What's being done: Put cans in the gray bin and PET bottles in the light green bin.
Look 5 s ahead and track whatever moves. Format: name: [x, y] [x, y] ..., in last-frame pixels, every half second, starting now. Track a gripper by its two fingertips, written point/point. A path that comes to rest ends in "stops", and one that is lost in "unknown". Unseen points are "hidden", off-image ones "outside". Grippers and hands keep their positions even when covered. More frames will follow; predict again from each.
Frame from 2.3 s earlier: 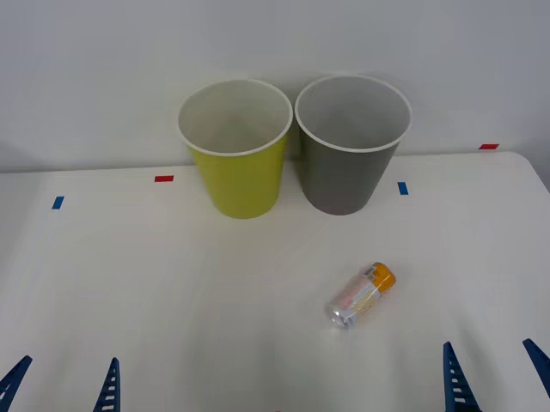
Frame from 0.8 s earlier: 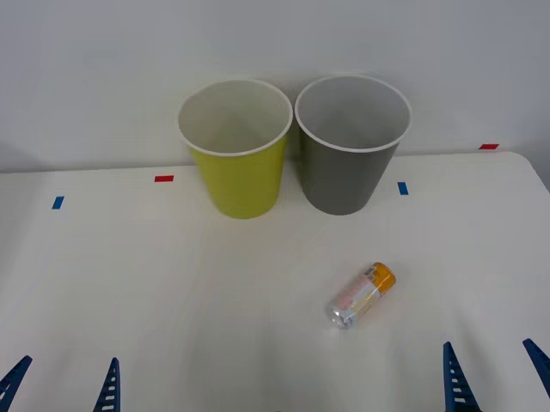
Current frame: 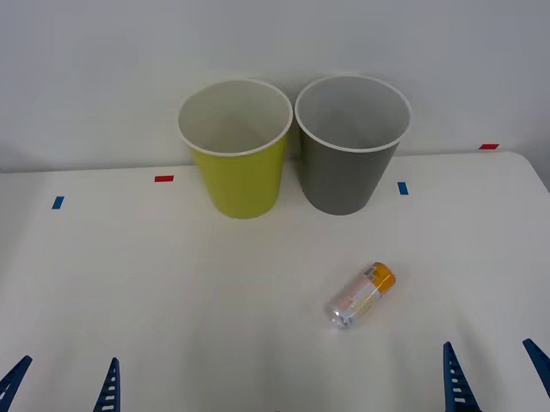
robot's right gripper: [451, 348]/[524, 345] [445, 351]/[515, 348] [451, 344]/[522, 342] [442, 332]/[512, 329] [452, 300]/[520, 305] [452, 268]/[513, 286] [437, 266]/[485, 302] [405, 267]/[447, 308] [389, 265]/[428, 310] [369, 263]/[407, 307] [365, 265]/[406, 306]

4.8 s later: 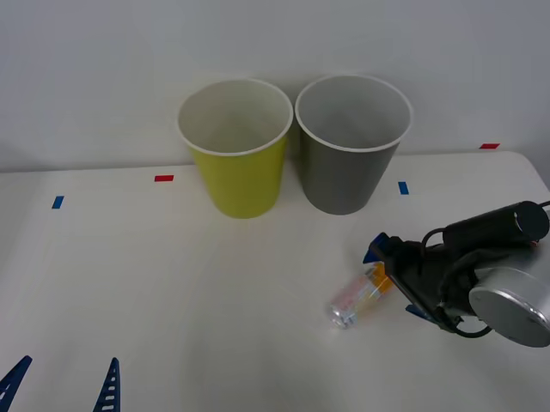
orange and pink can: [362, 295] [362, 295] [362, 295] [362, 295] [362, 295] [362, 295] [363, 296] [365, 297] [368, 298] [386, 290] [413, 270]
robot's right gripper: [367, 262]/[406, 305] [360, 265]/[401, 305] [346, 271]/[387, 310] [346, 268]/[387, 306] [349, 270]/[391, 306] [347, 275]/[391, 306] [350, 283]/[389, 308] [364, 292]/[370, 296] [369, 290]/[372, 292] [379, 277]/[383, 278] [403, 253]/[405, 253]

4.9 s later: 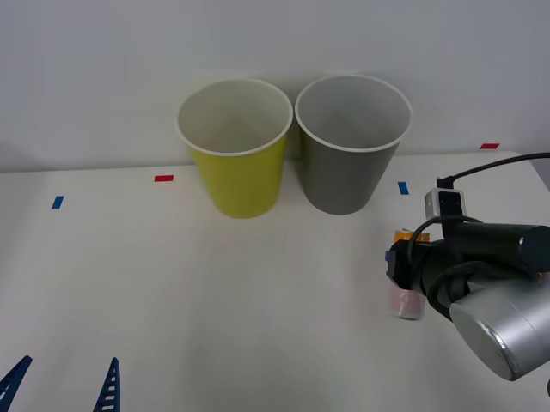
orange and pink can: [410, 275] [433, 242] [444, 211] [425, 157] [400, 93] [387, 54] [381, 40] [381, 40] [376, 42] hidden hidden
robot's right gripper: [400, 256]/[402, 256] [422, 222]/[424, 222] [440, 191]/[442, 191] [410, 136]/[412, 136] [394, 69]/[396, 68] [379, 24]/[381, 24] [379, 11]/[381, 11] [379, 11]/[381, 11] [370, 17]/[375, 17] [341, 18]/[401, 11] [344, 8]/outside

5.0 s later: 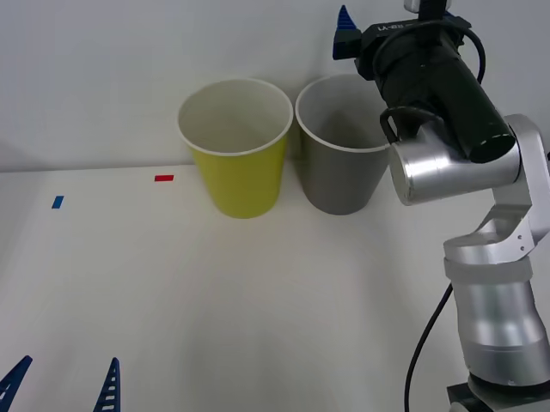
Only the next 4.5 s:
robot's right gripper: [344, 8]/outside [379, 20]/[455, 16] [400, 72]/[482, 66] [405, 129]/[484, 120] [410, 197]/[483, 185] [433, 242]/[508, 231] [439, 280]/[516, 272] [434, 343]/[512, 336] [420, 365]/[495, 353] [420, 365]/[494, 353]

